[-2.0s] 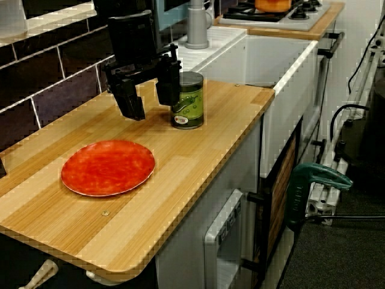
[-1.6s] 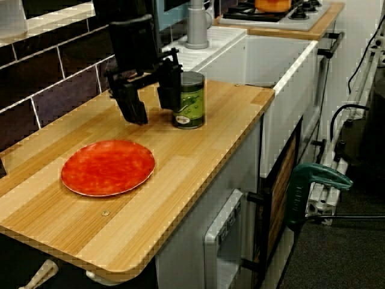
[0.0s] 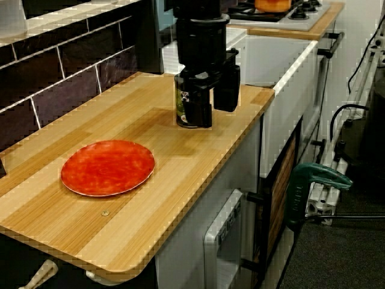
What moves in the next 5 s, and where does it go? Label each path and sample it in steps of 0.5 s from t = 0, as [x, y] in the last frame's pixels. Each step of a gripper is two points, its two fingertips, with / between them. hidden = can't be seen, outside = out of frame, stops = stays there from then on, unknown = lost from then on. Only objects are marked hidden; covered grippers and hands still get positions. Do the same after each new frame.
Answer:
green can of peas: [192, 100] [181, 97] [171, 94] [161, 92] [157, 92] [155, 93] [155, 93] [156, 93] [160, 92] [169, 94] [181, 98]
black robot gripper: [200, 126]/[225, 110] [188, 115]/[212, 99] [175, 105]/[199, 88] [166, 97]/[188, 79] [168, 99]/[189, 80] [153, 91]/[174, 72] [128, 76]/[149, 59] [112, 67]/[132, 51] [129, 81]/[150, 64] [143, 88]/[164, 70] [155, 89]/[176, 69]

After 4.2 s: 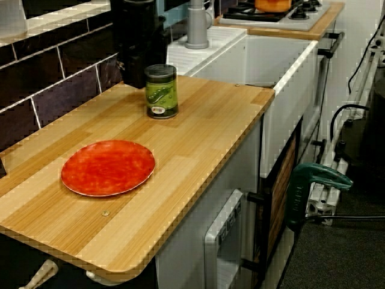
green can of peas: [161, 92] [174, 95] [186, 99] [199, 103] [202, 104] [202, 104] [202, 104] [202, 104] [203, 102] [208, 97] [222, 82]
black robot gripper: [136, 87]/[158, 70] [148, 88]/[169, 69] [160, 90]/[181, 69] [172, 91]/[192, 69] [172, 88]/[193, 62] [180, 92]/[209, 71] [196, 102]/[238, 91] [196, 114]/[243, 109] [191, 114]/[236, 108] [190, 109]/[233, 102] [206, 96]/[245, 87]

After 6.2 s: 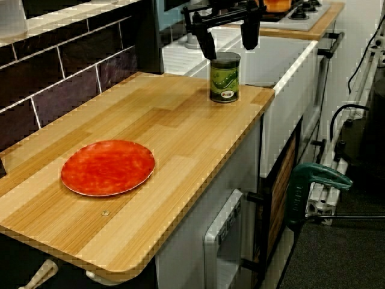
green can of peas: [224, 78] [224, 78] [224, 78] [224, 78] [224, 78] [223, 80] [213, 91] [201, 104] [189, 117] [179, 123] [171, 125]
black robot gripper: [211, 59]/[250, 49] [218, 49]/[255, 41] [224, 38]/[261, 33] [223, 45]/[259, 41] [216, 64]/[252, 59] [208, 78]/[245, 74] [196, 91]/[234, 87] [184, 104]/[224, 101] [172, 118]/[213, 115] [157, 115]/[199, 110] [141, 102]/[183, 92]

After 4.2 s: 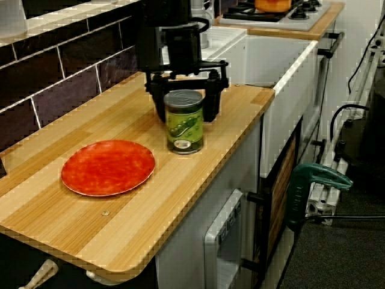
green can of peas: [184, 122] [176, 124] [168, 126] [165, 127] [165, 127] [165, 127] [165, 127] [164, 127] [173, 120] [180, 110] [190, 98]
black robot gripper: [167, 123]/[209, 121] [151, 110]/[193, 103] [134, 97]/[177, 85] [135, 102]/[175, 85] [146, 119]/[183, 98] [158, 136]/[190, 110] [157, 152]/[185, 124] [136, 167]/[163, 139] [148, 160]/[171, 132] [152, 144]/[171, 117] [163, 130]/[180, 106]

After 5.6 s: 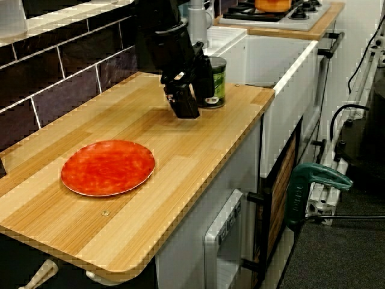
green can of peas: [211, 83] [216, 79] [219, 76] [219, 76] [219, 76] [219, 76] [219, 76] [218, 77] [218, 78] [209, 88] [193, 102]
black robot gripper: [188, 117]/[205, 97] [194, 111]/[211, 91] [195, 98]/[216, 79] [199, 72]/[227, 58] [209, 45]/[244, 38] [208, 43]/[243, 37] [208, 41]/[243, 36] [207, 53]/[242, 49] [207, 66]/[242, 62] [196, 78]/[232, 75] [179, 91]/[218, 88]

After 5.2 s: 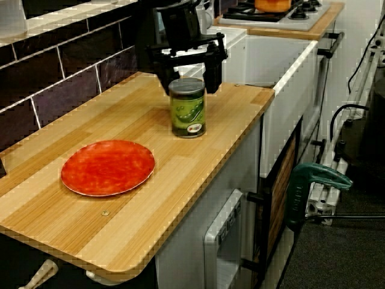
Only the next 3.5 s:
green can of peas: [187, 108] [167, 118] [147, 129] [140, 133] stops
red plate: [108, 168] [98, 172] [87, 176] [83, 178] stops
black robot gripper: [173, 96]/[212, 93] [152, 106]/[192, 103] [131, 115]/[173, 113] [123, 117]/[166, 114] [125, 114]/[167, 108] [120, 103]/[163, 94] [115, 92]/[158, 79] [109, 106]/[155, 86]

